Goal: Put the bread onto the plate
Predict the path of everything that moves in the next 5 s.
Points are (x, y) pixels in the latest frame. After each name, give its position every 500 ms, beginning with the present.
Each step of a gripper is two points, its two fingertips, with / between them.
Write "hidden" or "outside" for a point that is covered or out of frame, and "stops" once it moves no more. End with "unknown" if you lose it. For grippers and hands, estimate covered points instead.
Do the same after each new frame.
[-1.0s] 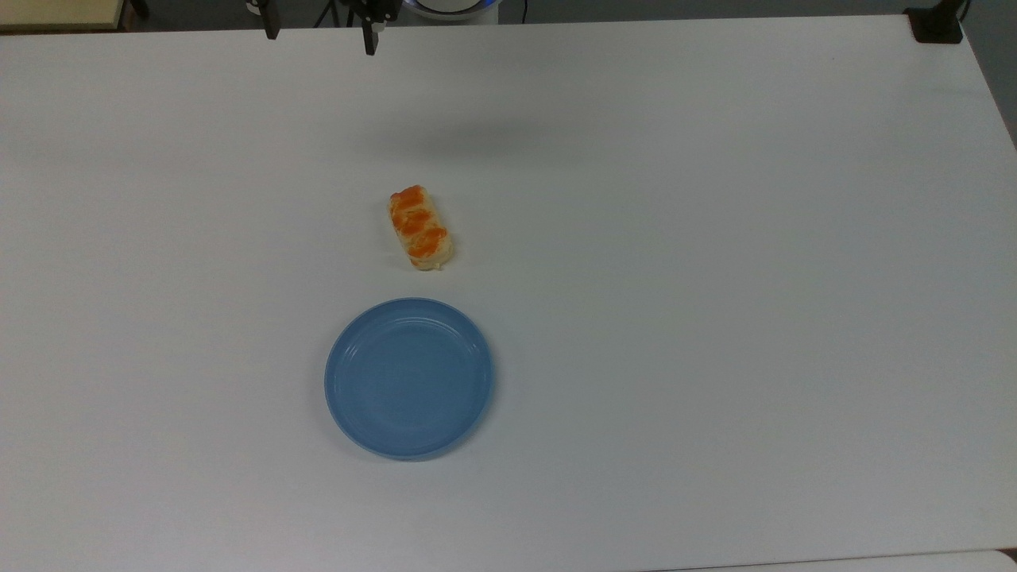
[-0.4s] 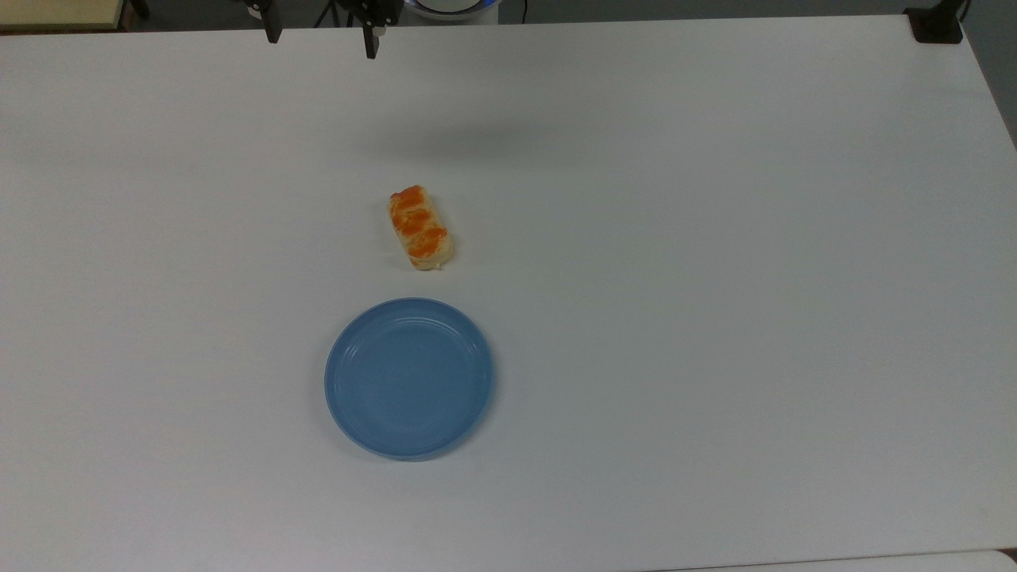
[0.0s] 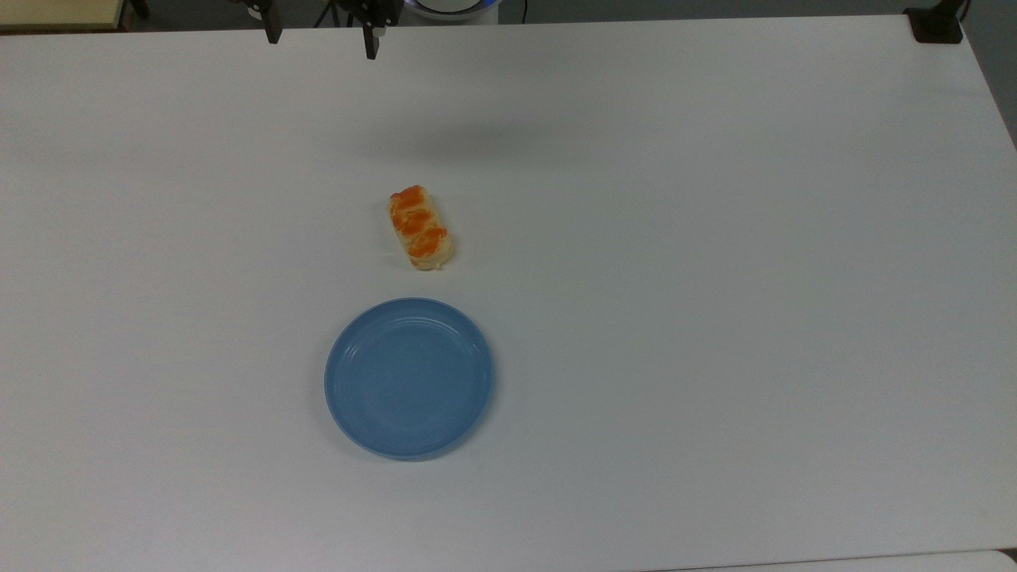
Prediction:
golden bread roll: (421, 227) (421, 227) (421, 227) (421, 227) (421, 227) (421, 227) (425, 227) (416, 234) (399, 271) (401, 327) (412, 367)
gripper: (281, 38)/(369, 52) (282, 41)/(370, 53) (285, 50)/(375, 56) (324, 77)/(409, 76) (383, 183)/(455, 171) (387, 221)/(453, 206) (395, 232)/(454, 215) (410, 229)/(437, 224) (377, 253)/(408, 255) (396, 333)/(426, 335) (391, 360)/(445, 364)

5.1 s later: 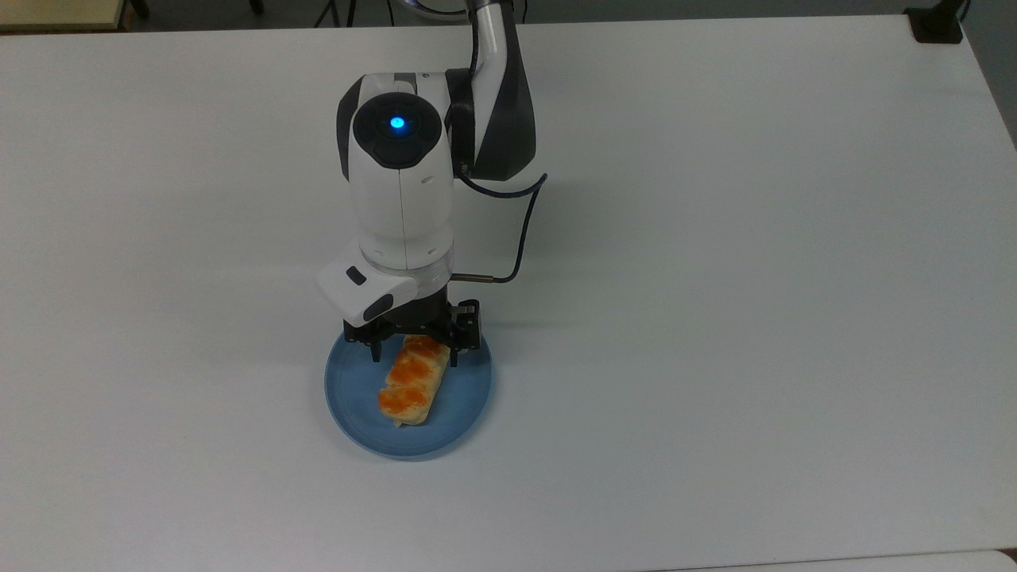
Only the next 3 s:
gripper: (382, 357)/(449, 362) (368, 346)/(444, 354) (307, 158)/(388, 184) (295, 38)/(379, 67) (304, 50)/(393, 65) (302, 48)/(391, 64) (289, 25)/(378, 37)

